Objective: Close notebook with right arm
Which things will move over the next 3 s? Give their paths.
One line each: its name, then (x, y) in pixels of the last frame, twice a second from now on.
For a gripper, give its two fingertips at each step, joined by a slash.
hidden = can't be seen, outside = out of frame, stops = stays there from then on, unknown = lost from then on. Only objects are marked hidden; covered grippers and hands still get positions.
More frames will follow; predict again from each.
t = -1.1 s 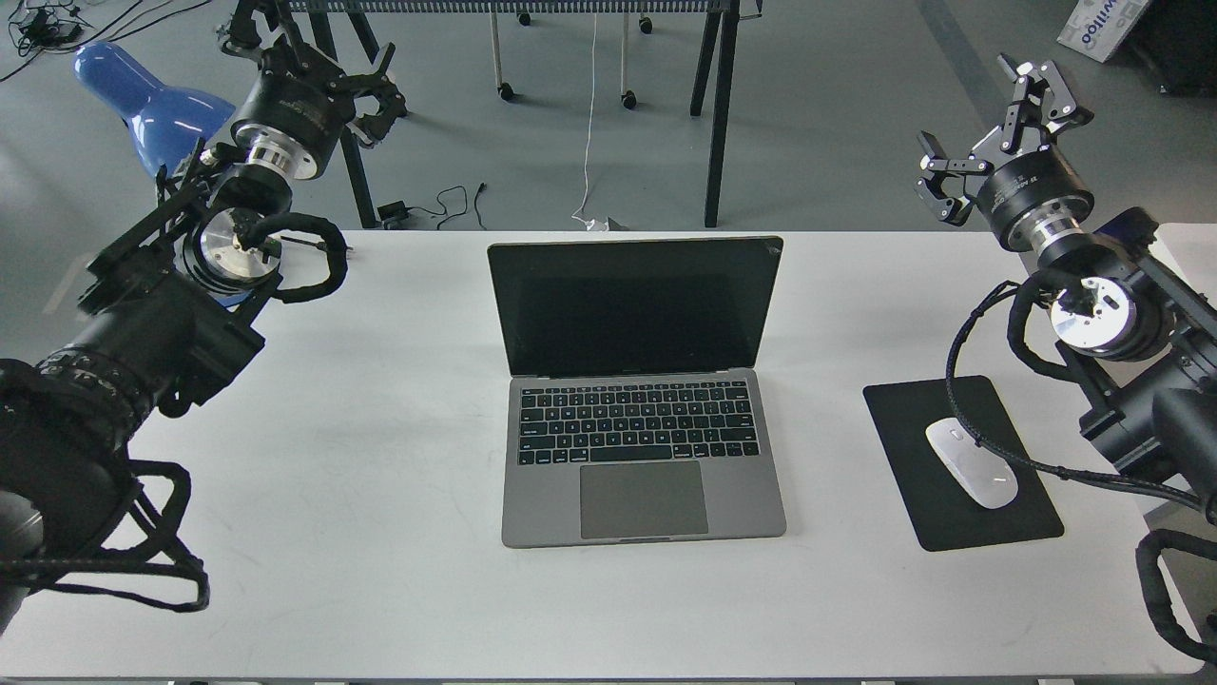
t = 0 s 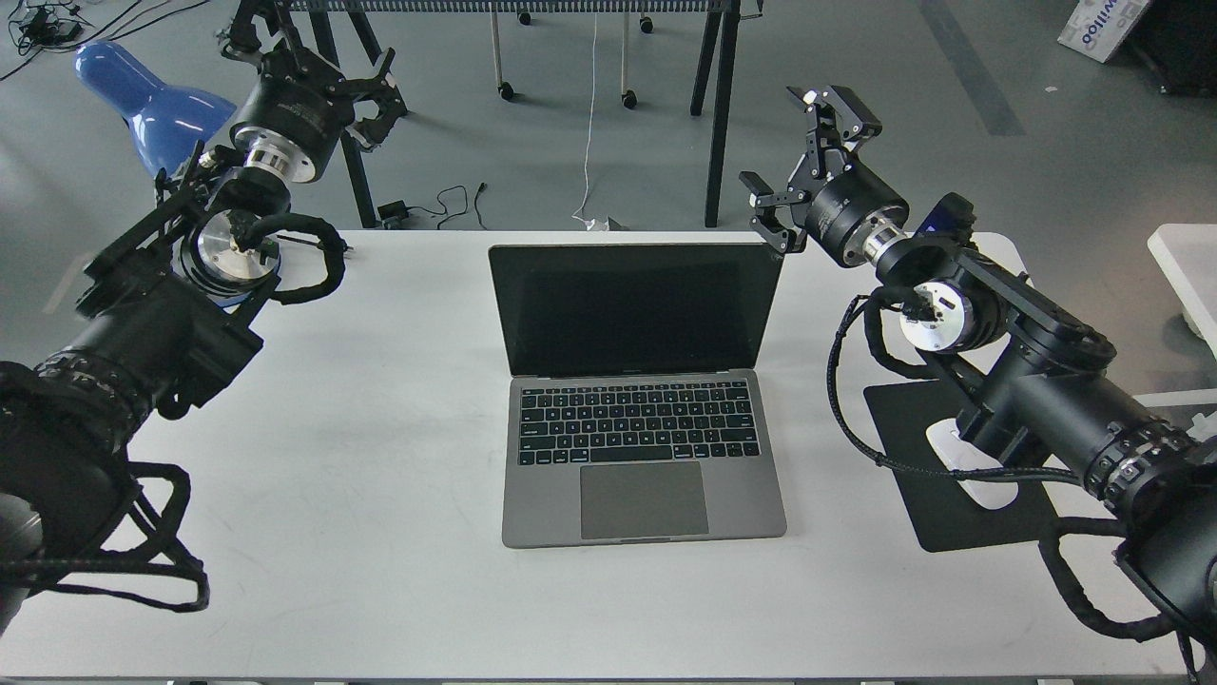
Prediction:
grey laptop: (639, 394) (641, 423) (643, 456) stops
robot's right gripper: (789, 93)/(748, 171) (725, 142)/(695, 220) (714, 230)/(693, 306) (690, 365)/(690, 433) (713, 344)/(708, 413) (923, 51)/(862, 133) unknown

